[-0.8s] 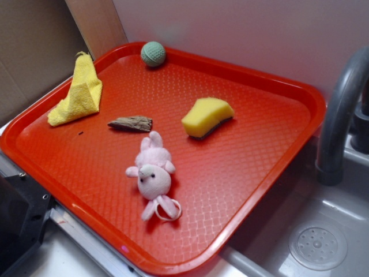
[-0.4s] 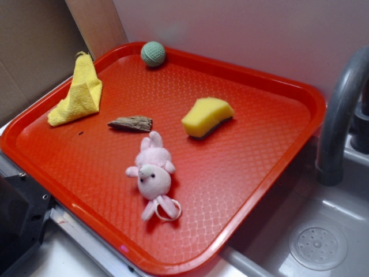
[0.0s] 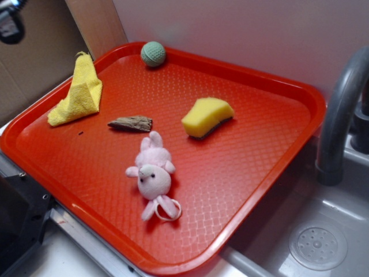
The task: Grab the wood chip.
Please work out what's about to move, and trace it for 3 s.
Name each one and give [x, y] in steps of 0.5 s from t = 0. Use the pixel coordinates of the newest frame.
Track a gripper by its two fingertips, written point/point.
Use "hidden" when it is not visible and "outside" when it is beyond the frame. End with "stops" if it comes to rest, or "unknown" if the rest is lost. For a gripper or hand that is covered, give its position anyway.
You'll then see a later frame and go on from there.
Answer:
brown wood chip: [133, 123] [136, 123] [139, 123] [142, 123] [145, 122] [133, 109] [97, 73]
green dimpled ball: [153, 54] [152, 55] [151, 56] [148, 54] [144, 52] stops
robot's right gripper: [24, 5]/[32, 25] [94, 63]/[84, 91] [140, 104]/[127, 132] [160, 110]/[146, 138] [157, 123]/[146, 139] [142, 114]/[134, 128] [51, 37]/[50, 43]

